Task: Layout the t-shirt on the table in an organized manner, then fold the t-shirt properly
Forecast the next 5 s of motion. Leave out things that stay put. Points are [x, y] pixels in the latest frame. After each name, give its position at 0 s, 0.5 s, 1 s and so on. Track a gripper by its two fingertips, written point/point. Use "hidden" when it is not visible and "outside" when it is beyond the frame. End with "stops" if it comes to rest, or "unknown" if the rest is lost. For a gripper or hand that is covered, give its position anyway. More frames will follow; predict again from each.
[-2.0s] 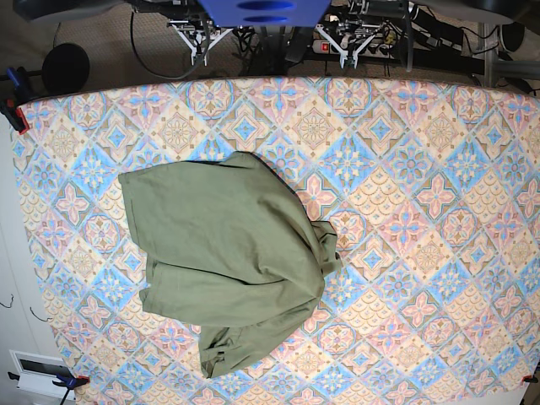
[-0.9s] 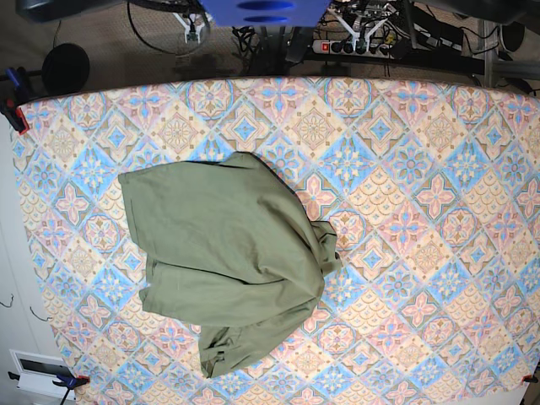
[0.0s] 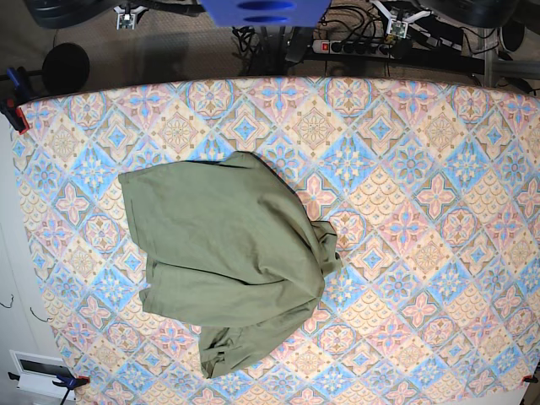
olive green t-shirt: [230, 255] [230, 255] [230, 255] [230, 255] [230, 255] [231, 255] [232, 258] [224, 259] [201, 255] [179, 251] [175, 250]
robot's left gripper: [391, 25]/[390, 25] [370, 51]/[370, 51] [367, 109]/[366, 109] [360, 181]/[352, 179] [358, 165]/[346, 162] [357, 165]/[345, 162] [356, 163]/[343, 160] [355, 160]/[342, 157] [356, 163]/[343, 161] [304, 206]/[292, 205] [277, 217]/[254, 217]
robot's right gripper: [139, 12]/[139, 12] [116, 52]/[115, 52] [145, 79]/[145, 79] [205, 136]/[198, 137] [168, 187]/[153, 184] [159, 169]/[148, 161] [161, 187]/[152, 180] [115, 207]/[114, 207] [29, 215]/[28, 214] [41, 218]/[40, 218] [41, 218]/[40, 218]

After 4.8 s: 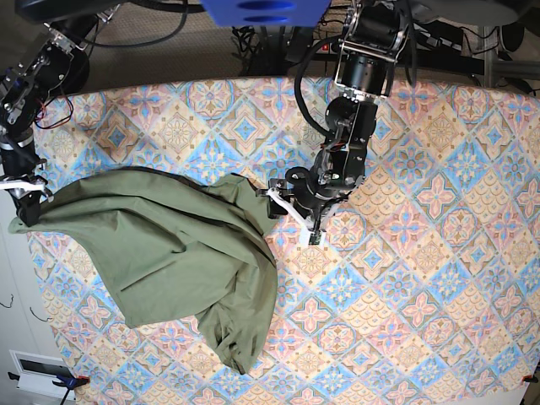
olive green t-shirt: [175, 251] [175, 250] [235, 254] [303, 233] [356, 226] [362, 218] stops
robot's left gripper: [289, 210]/[265, 209] [278, 210]/[278, 210] [391, 240]/[391, 240] [460, 270]/[459, 270] [529, 270]/[529, 271] [534, 259]/[534, 260] [501, 235]/[494, 239] [485, 200]/[478, 204] [467, 187]/[460, 191] [460, 183]/[453, 187] [459, 180]/[453, 184]
robot's right gripper: [41, 218]/[40, 218] [41, 219]/[40, 218] [46, 210]/[45, 210] [168, 152]/[167, 152] [252, 100]/[248, 102] [217, 177]/[207, 182] [256, 222]/[246, 227] [274, 234]/[260, 243] [251, 250]/[236, 259] [259, 251]/[245, 260] [270, 258]/[256, 267]

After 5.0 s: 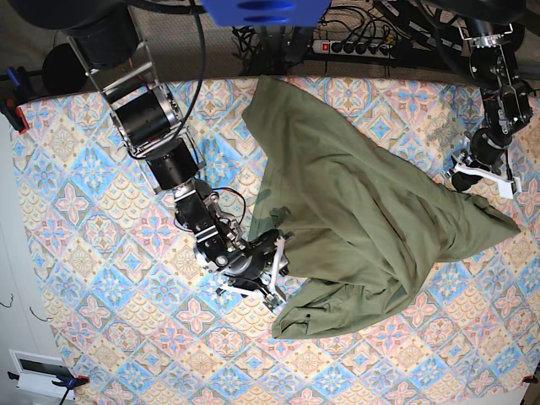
olive green t-shirt: [359, 216] [359, 216] [359, 216] [326, 206] [298, 196] [296, 195] [296, 195] [328, 201] [381, 211] [402, 215] [402, 215]
robot's left gripper: [459, 180]/[453, 184] [459, 181]/[452, 185] [456, 180]/[449, 184] [455, 185]/[448, 189] [446, 190]/[439, 193] [438, 177]/[426, 182] [387, 164]/[372, 172] [400, 181]/[399, 181] [484, 245]/[483, 245] [469, 254]/[467, 255] [444, 203]/[437, 205]
robot's right gripper: [270, 258]/[256, 267] [267, 249]/[253, 260] [256, 248]/[255, 249] [173, 219]/[172, 220] [111, 164]/[109, 165] [95, 165]/[87, 170] [106, 179]/[94, 186] [105, 182]/[93, 189] [146, 196]/[134, 204] [205, 230]/[194, 239] [288, 252]/[273, 273]

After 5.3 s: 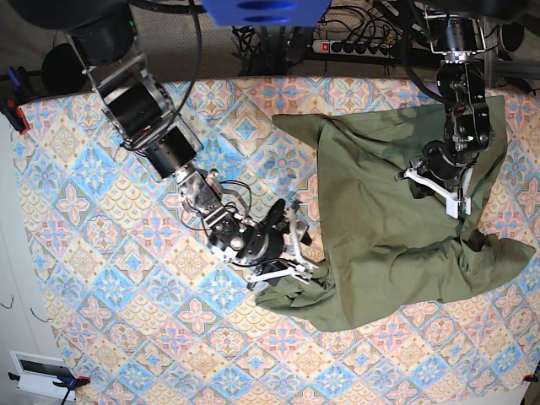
olive green t-shirt: [402, 215] [402, 215] [394, 217] [370, 222] [346, 227] [332, 227] [319, 217] [319, 217] [319, 217] [317, 217] [301, 216]
robot's left gripper: [426, 188]/[418, 190] [413, 177]/[406, 179] [398, 244]/[390, 247] [411, 253]/[404, 257] [290, 259]/[279, 260] [249, 236]/[239, 232] [273, 202]/[264, 199] [297, 194]/[289, 191] [301, 193]/[292, 190] [301, 193]/[292, 190] [301, 164]/[293, 160]
robot's right gripper: [291, 234]/[278, 255] [339, 225]/[325, 246] [282, 258]/[262, 275] [246, 251]/[225, 266] [209, 255]/[187, 268] [149, 250]/[128, 263] [155, 221]/[136, 236] [143, 215]/[123, 228] [130, 196]/[112, 207] [134, 191]/[133, 191] [80, 205]/[79, 205]

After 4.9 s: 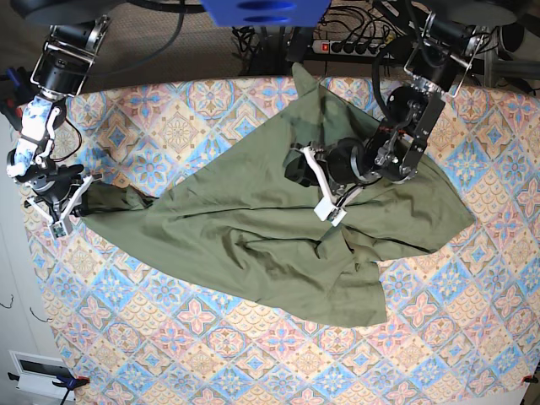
olive green t-shirt: [301, 216] [296, 218] [296, 218] [295, 221] [292, 230] [286, 240] stops
robot's left gripper: [296, 171]/[288, 167] [295, 114]/[288, 109] [303, 95]/[285, 75] [297, 88]/[292, 82] [347, 141]/[346, 140] [407, 222]/[407, 221] [473, 256]/[473, 256] [422, 199]/[418, 197] [388, 151]/[383, 144] [387, 158]/[382, 152] [400, 168]/[383, 144]
robot's right gripper: [84, 205]/[83, 205] [75, 207]/[74, 207] [75, 205]/[75, 205] [76, 205]/[75, 205] [71, 220]/[70, 220] [80, 246]/[79, 246] [77, 245]/[76, 245] [69, 241]/[67, 241] stops

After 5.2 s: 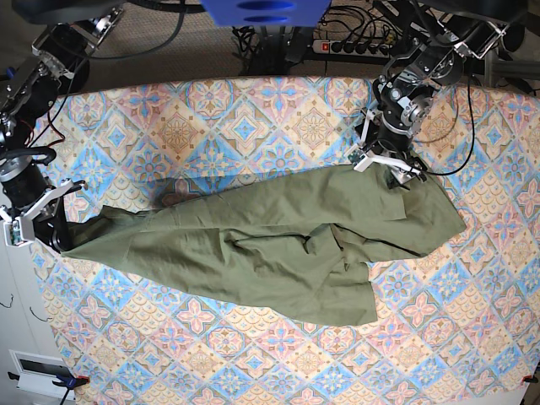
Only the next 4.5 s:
olive green t-shirt: [289, 241] [287, 242] [285, 245] [281, 242] [271, 251] [252, 287] [226, 350] [216, 375] stops
robot's left gripper: [398, 177]/[380, 154] [384, 177]/[377, 169] [384, 188]/[383, 187] [432, 222]/[431, 221] [420, 236]/[419, 236] [364, 361]/[363, 360] outside outside outside outside
robot's right gripper: [69, 240]/[68, 241] [67, 240]/[66, 240] [64, 239]/[63, 239] [61, 220]/[60, 220] [64, 226]/[63, 226] [71, 326]/[70, 326] outside outside outside outside

